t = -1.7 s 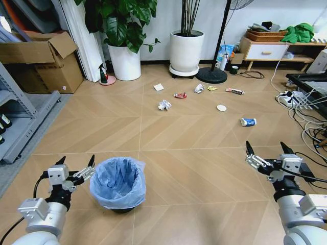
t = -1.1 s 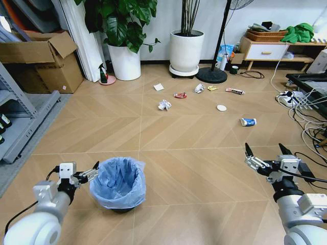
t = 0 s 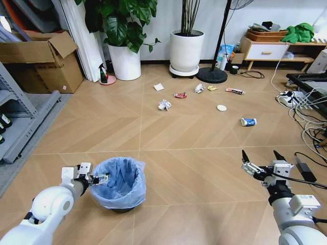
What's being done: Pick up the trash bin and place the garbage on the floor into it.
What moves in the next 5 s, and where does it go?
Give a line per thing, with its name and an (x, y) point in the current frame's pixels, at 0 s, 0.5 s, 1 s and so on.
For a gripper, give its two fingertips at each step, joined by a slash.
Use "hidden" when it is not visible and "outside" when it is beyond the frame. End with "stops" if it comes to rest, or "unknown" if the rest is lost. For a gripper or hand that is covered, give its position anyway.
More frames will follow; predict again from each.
trash bin with blue liner: (118, 184) (118, 184) (117, 185) (113, 187) (117, 182) (115, 171) (117, 167) (119, 163) (120, 161) (121, 162) (123, 164)
crumpled white paper: (165, 105) (165, 105) (165, 105) (165, 105) (165, 105) (165, 105) (165, 106) (165, 108) (167, 112) (172, 123) (177, 133)
flat white tissue: (159, 87) (159, 87) (159, 87) (159, 87) (159, 87) (159, 87) (159, 88) (159, 89) (160, 92) (164, 99) (167, 106)
crushed red can: (180, 95) (180, 95) (180, 95) (180, 95) (180, 95) (180, 95) (181, 96) (181, 97) (183, 101) (188, 109) (194, 117)
robot's left gripper: (90, 174)/(109, 174) (91, 174)/(108, 174) (91, 177)/(107, 178) (97, 179)/(104, 179) (99, 178)/(100, 178) (97, 167)/(97, 167) (95, 157)/(95, 157) (97, 156)/(97, 156) (98, 157)/(98, 157) (99, 158)/(99, 158) (100, 159)/(100, 159)
robot's right gripper: (272, 152)/(245, 152) (272, 153)/(245, 153) (273, 155)/(245, 155) (273, 155)/(246, 155) (273, 155)/(245, 155) (276, 151)/(249, 150) (277, 134)/(250, 132) (274, 135)/(247, 134) (274, 138)/(247, 137) stops

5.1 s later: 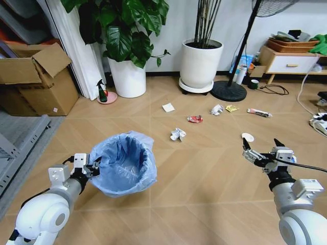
crumpled white paper: (178, 135) (183, 150) (189, 176) (194, 208) (193, 206) (193, 207) (192, 201) (192, 196) stops
flat white tissue: (168, 108) (172, 117) (175, 134) (177, 153) stops
crushed red can: (195, 119) (201, 131) (207, 150) (215, 173) stops
robot's right gripper: (273, 140)/(246, 139) (273, 140)/(246, 140) (272, 141)/(245, 141) (267, 144)/(242, 144) (233, 168)/(214, 169) (226, 178)/(214, 190) (210, 200)/(202, 216) (202, 196)/(194, 211) (204, 192)/(196, 206) (198, 186)/(190, 200) (195, 188)/(188, 202)

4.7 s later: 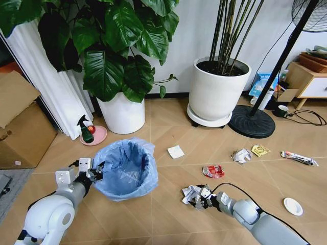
trash bin with blue liner: (126, 169) (126, 169) (126, 169) (126, 169) (127, 170) (127, 170) (129, 169) (131, 166) (133, 163) (133, 163) (129, 162)
crumpled white paper: (193, 195) (192, 195) (188, 197) (188, 198) (189, 175) (192, 147) (181, 143) (161, 156) (140, 168) (139, 171) (135, 171)
robot's left gripper: (104, 164)/(104, 164) (104, 164)/(104, 164) (104, 164)/(104, 164) (104, 164)/(104, 164) (104, 163)/(104, 163) (105, 164)/(105, 164) (109, 162)/(109, 162) (116, 155)/(116, 155) (116, 154)/(116, 154) (115, 154)/(115, 154) (111, 154)/(111, 154)
robot's right gripper: (196, 187)/(189, 201) (194, 189)/(188, 201) (190, 194)/(188, 198) (189, 197)/(189, 198) (192, 191)/(192, 191) (202, 158)/(202, 158) (174, 118)/(173, 118) (139, 136)/(139, 136) (142, 140)/(136, 147) (150, 128)/(137, 142) (198, 122)/(183, 130)

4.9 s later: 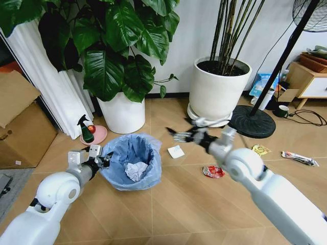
flat white tissue: (176, 152) (176, 152) (176, 153) (177, 160) (178, 168) stops
crushed red can: (214, 171) (214, 171) (214, 174) (216, 181) (220, 192) (221, 194) hidden hidden hidden hidden hidden
robot's right gripper: (189, 120)/(174, 128) (228, 133)/(209, 140) (235, 143)/(215, 148) (234, 144)/(214, 149) (224, 155)/(208, 160) (199, 160)/(187, 167) (182, 162)/(171, 170) (184, 164)/(173, 172) (181, 167)/(175, 171) (180, 171)/(180, 171) (180, 171)/(180, 171)

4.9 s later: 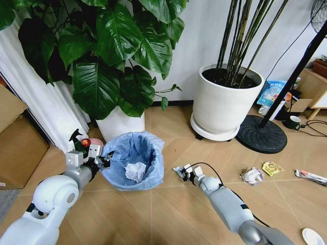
flat white tissue: (179, 171) (183, 159) (177, 130) (157, 111) (145, 128) (132, 145) (137, 164) (139, 171) stops
robot's right gripper: (180, 171)/(180, 171) (184, 163)/(184, 163) (193, 128)/(193, 128) (141, 110)/(141, 110) (132, 139)/(132, 139) (137, 137)/(130, 146) (143, 132)/(130, 148) (184, 114)/(169, 124) (222, 139)/(204, 143) (237, 180)/(220, 181) (226, 191)/(210, 190)

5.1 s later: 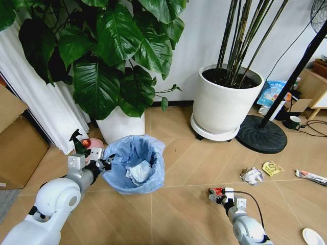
crushed red can: (221, 194) (221, 194) (220, 194) (219, 194) (220, 188) (221, 178) (210, 144) (179, 129) (150, 126) (144, 149) (138, 171)
robot's right gripper: (225, 191)/(209, 190) (223, 193)/(209, 192) (219, 193)/(210, 193) (215, 193)/(209, 192) (213, 193)/(211, 193) (214, 183)/(212, 183) (206, 144)/(204, 144) (175, 119)/(173, 120) (144, 135)/(143, 136) (143, 147)/(141, 150) (149, 144)/(139, 157)

